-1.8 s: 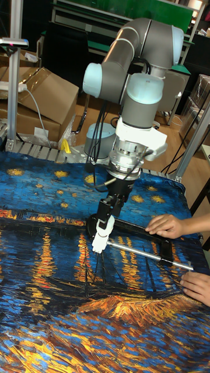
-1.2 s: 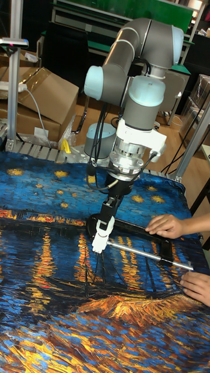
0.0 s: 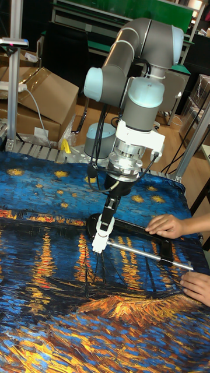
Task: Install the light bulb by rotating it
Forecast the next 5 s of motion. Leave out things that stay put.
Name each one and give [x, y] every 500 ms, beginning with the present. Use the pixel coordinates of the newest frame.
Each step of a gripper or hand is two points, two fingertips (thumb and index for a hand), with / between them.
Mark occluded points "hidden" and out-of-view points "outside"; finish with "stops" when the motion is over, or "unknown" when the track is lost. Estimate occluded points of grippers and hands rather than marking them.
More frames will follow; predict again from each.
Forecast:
black two-finger gripper: [104, 230]/[107, 221] [103, 230]/[108, 221] [102, 229]/[109, 221] [101, 228]/[110, 221] [99, 227]/[112, 221] [98, 226]/[113, 222] [96, 225]/[114, 223] [92, 224]/[116, 222] [94, 224]/[115, 218] [97, 224]/[115, 214] [103, 229]/[111, 218]

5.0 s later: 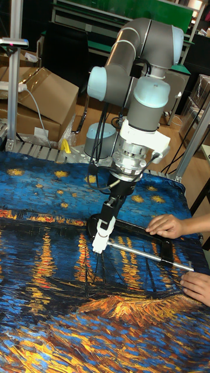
black two-finger gripper: [103, 229]/[111, 218] [103, 229]/[110, 219] [103, 229]/[110, 220] [103, 228]/[110, 221] [101, 227]/[111, 221] [99, 226]/[113, 221] [97, 225]/[114, 222] [95, 223]/[117, 220] [93, 219]/[119, 217] [96, 220]/[117, 215] [99, 221]/[116, 213]

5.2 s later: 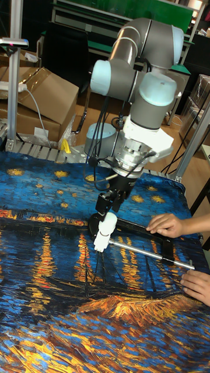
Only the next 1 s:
black two-finger gripper: [100, 222]/[115, 212] [103, 210]/[112, 205] [105, 199]/[109, 198]
hand (person's right) on the left: [157, 231]/[151, 232] [156, 232]/[148, 232] [154, 232]/[145, 231]

